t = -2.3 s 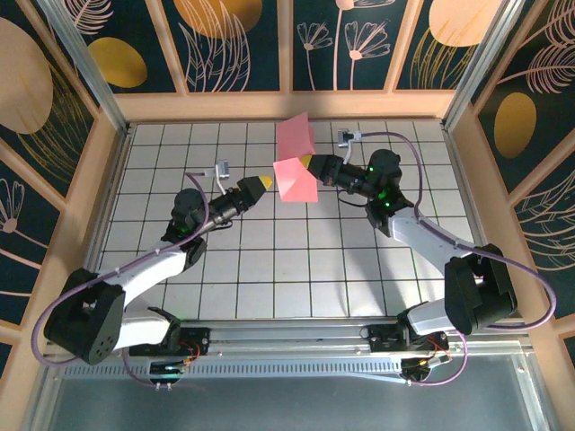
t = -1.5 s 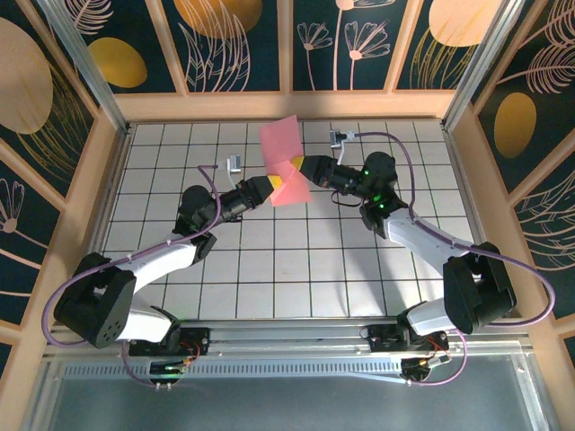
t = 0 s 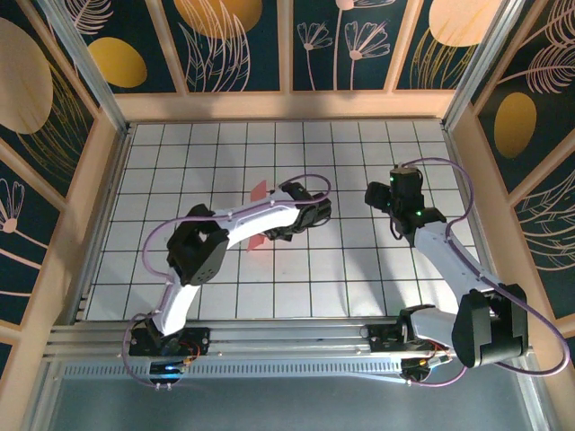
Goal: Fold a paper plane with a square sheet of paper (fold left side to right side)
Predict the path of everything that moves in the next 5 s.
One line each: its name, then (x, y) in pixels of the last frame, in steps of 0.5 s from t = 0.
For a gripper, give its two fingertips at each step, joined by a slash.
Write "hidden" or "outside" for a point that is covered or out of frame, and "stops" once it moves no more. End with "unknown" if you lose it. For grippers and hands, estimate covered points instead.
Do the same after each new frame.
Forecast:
pink paper sheet: (259, 216) (263, 225) (268, 225) (269, 225) (269, 225) (273, 225) (283, 226) (291, 227) stops
robot's left gripper: (260, 228)/(260, 228) (276, 230)/(284, 233) (277, 211)/(295, 210) (234, 208)/(247, 198) (232, 206)/(244, 195) (236, 210)/(247, 201) (262, 233)/(270, 228) (272, 233)/(278, 230) (274, 233)/(278, 231) (276, 232)/(276, 231) (276, 229)/(276, 229)
robot's right gripper: (374, 191)/(397, 198) (373, 193)/(395, 201) (356, 196)/(370, 202) (299, 224)/(299, 224) (279, 225)/(280, 225) (290, 226)/(290, 226) (301, 228)/(301, 228) (301, 228)/(301, 228) (301, 228)/(302, 228) (301, 228)/(302, 228) (298, 218)/(305, 219)

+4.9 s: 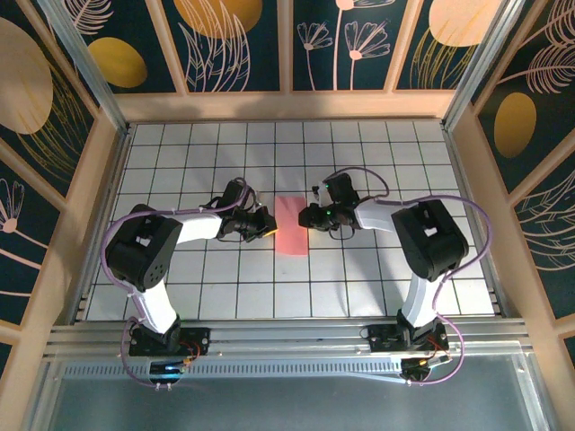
robot's left gripper: (276, 228)/(276, 228) (276, 228)/(276, 228) (276, 226)/(276, 226) (276, 227)/(276, 227) (276, 228)/(276, 228) (275, 228)/(275, 228) (271, 227)/(276, 223) (263, 208)/(268, 204) (290, 209)/(293, 208) (291, 214)/(291, 214) (291, 214)/(291, 214)
robot's right gripper: (299, 223)/(304, 224) (310, 207)/(323, 208) (304, 226)/(318, 216) (285, 264)/(296, 246) (283, 258)/(294, 244) (279, 249)/(285, 241) (282, 246)/(282, 246) (288, 244)/(288, 244) (289, 248)/(290, 248) (290, 249)/(290, 249) (292, 242)/(292, 242)

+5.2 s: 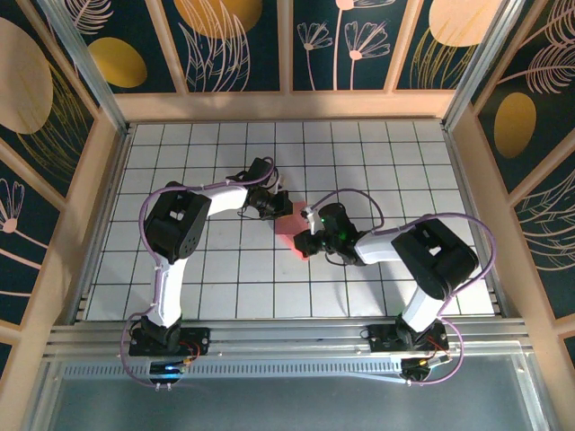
robot's left gripper: (291, 214)/(291, 214) (291, 214)/(291, 214) (291, 214)/(291, 214) (291, 214)/(291, 214) (290, 213)/(291, 213) (284, 199)/(289, 198) (284, 221)/(286, 221) (291, 232)/(292, 232) (290, 232)/(291, 232) (288, 235)/(289, 235) (287, 236)/(288, 236)

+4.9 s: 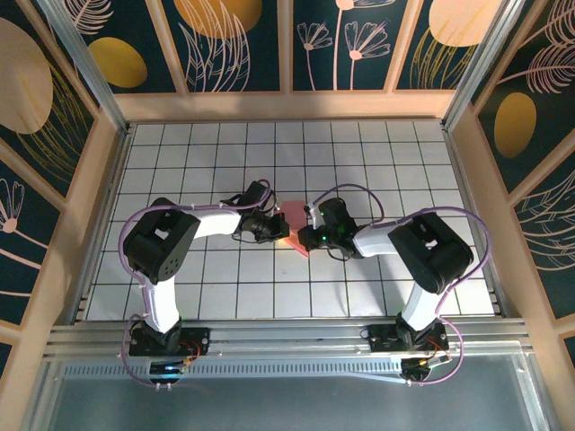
robot's left gripper: (287, 236)/(288, 236) (287, 236)/(287, 236) (287, 236)/(287, 236) (287, 236)/(287, 236) (287, 236)/(288, 235) (287, 236)/(288, 235) (286, 236)/(290, 234) (286, 236)/(291, 234) (286, 232)/(292, 230) (291, 223)/(297, 221) (288, 228)/(294, 227)
robot's right gripper: (299, 236)/(300, 236) (304, 227)/(310, 226) (301, 242)/(301, 242) (299, 248)/(299, 248) (298, 254)/(298, 254) (298, 247)/(298, 247) (298, 249)/(298, 249) (297, 252)/(297, 252) stops

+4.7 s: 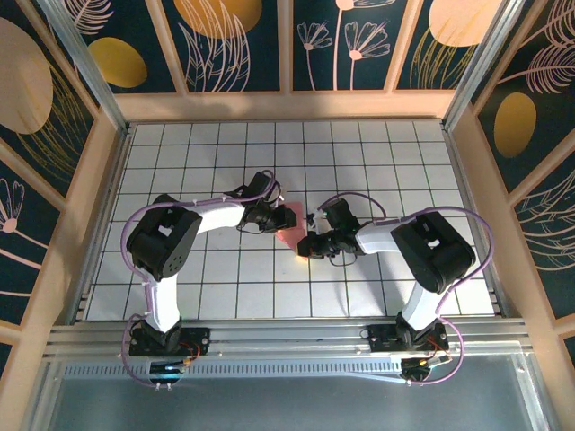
robot's left gripper: (289, 227)/(295, 225) (289, 228)/(294, 227) (289, 228)/(294, 227) (289, 228)/(294, 227) (289, 228)/(294, 227) (281, 217)/(291, 214) (286, 233)/(289, 233) (291, 239)/(292, 239) (290, 240)/(291, 239) (286, 238)/(287, 238) (265, 225)/(265, 225)

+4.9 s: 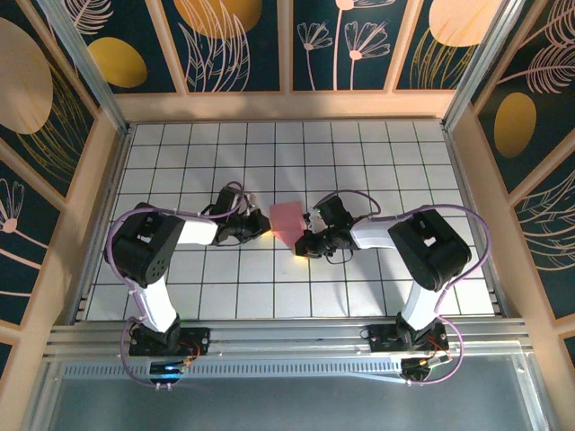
robot's left gripper: (269, 228)/(270, 228) (280, 229)/(280, 229) (286, 234)/(286, 234) stops
robot's right gripper: (296, 254)/(296, 254) (296, 254)/(296, 254) (296, 254)/(296, 254) (295, 254)/(296, 254) (292, 245)/(292, 245) (293, 247)/(293, 247) (298, 254)/(298, 254) (304, 258)/(304, 258) (308, 254)/(308, 254) (294, 249)/(294, 249) (290, 245)/(290, 245)

